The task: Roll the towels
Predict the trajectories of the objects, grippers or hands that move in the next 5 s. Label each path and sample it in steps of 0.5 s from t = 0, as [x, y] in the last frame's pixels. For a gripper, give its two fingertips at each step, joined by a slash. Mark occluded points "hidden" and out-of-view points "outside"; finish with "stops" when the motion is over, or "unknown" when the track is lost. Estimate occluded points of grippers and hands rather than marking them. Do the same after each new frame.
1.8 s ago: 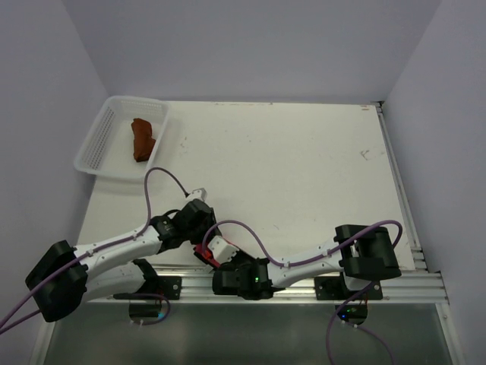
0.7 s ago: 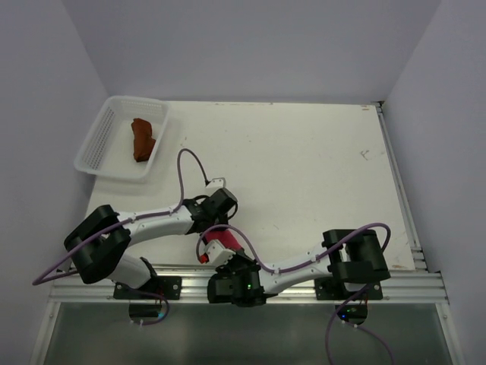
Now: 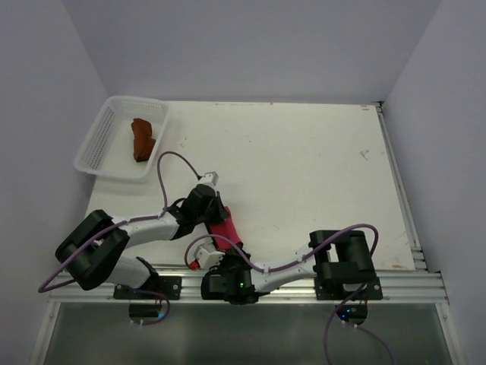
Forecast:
pink towel with black trim: [224, 230] [223, 235] [221, 241] [216, 248] [216, 248] [218, 248] [219, 248] [218, 248] [217, 249] [216, 248] [217, 242]
robot's left gripper: [227, 212]/[227, 212] [225, 218]/[225, 218] [214, 217]/[218, 216] [210, 198]/[216, 197] [224, 222]/[225, 222] [225, 231]/[225, 231] [225, 229]/[225, 229] [225, 228]/[225, 228] [225, 229]/[225, 229] [224, 229]/[224, 229] [223, 217]/[223, 217]
robot's right gripper: [235, 246]/[235, 246] [232, 256]/[232, 256] [230, 260]/[230, 260] [229, 267]/[229, 267] [229, 267]/[229, 267] [229, 264]/[229, 264] [232, 262]/[235, 253] [237, 243]/[247, 234] [228, 256]/[238, 249] [232, 256]/[234, 254] [236, 245]/[238, 244]

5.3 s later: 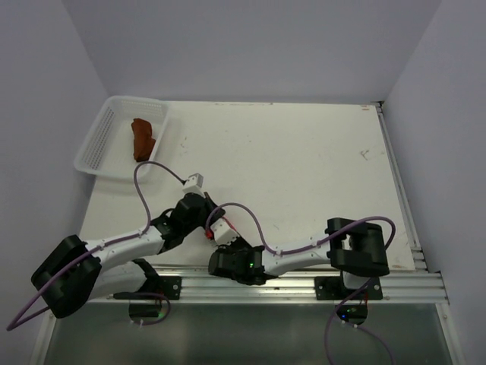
pink towel with black trim: [222, 233] [221, 237] [220, 241] [218, 242] [217, 242] [216, 244] [214, 244] [212, 236] [214, 231] stops
robot's left gripper: [224, 210]/[224, 210] [226, 217]/[226, 217] [220, 229]/[220, 229] [220, 227]/[220, 227] [222, 227]/[222, 227] [222, 227]/[222, 227] [220, 228]/[220, 228] [209, 209]/[217, 206] [201, 217]/[217, 212] [204, 223]/[222, 218] [203, 231]/[219, 227]
robot's right gripper: [238, 242]/[239, 240] [232, 246]/[233, 244] [231, 246]/[234, 243] [232, 253]/[244, 240] [231, 243]/[241, 238] [230, 253]/[237, 249] [231, 254]/[231, 254] [230, 249]/[230, 249] [227, 239]/[227, 239] [227, 241]/[227, 241] [223, 246]/[223, 246]

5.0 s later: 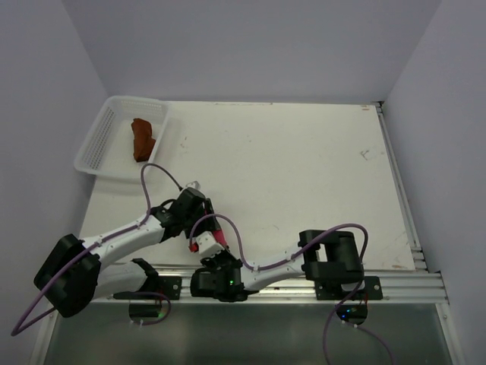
pink towel with black trim: [216, 230] [216, 232] [217, 230] [191, 195] [144, 134] [125, 153] [126, 154] [127, 152] [126, 151] [126, 151] hidden
robot's left gripper: [203, 231]/[219, 227] [213, 231]/[214, 231] [215, 226]/[216, 225] [206, 190]/[207, 189] [128, 113]/[129, 112] [113, 148]/[114, 148] [123, 149]/[124, 149] [116, 152]/[130, 149] [110, 150]/[130, 145] [98, 122]/[123, 113] [139, 143]/[166, 140]
robot's right gripper: [222, 247]/[222, 247] [220, 250]/[221, 250] [233, 247]/[248, 238] [248, 247]/[264, 238] [258, 229]/[275, 223] [260, 220]/[276, 213] [259, 219]/[275, 213] [259, 221]/[274, 215] [259, 219]/[274, 213] [258, 210]/[274, 205] [300, 161]/[317, 166]

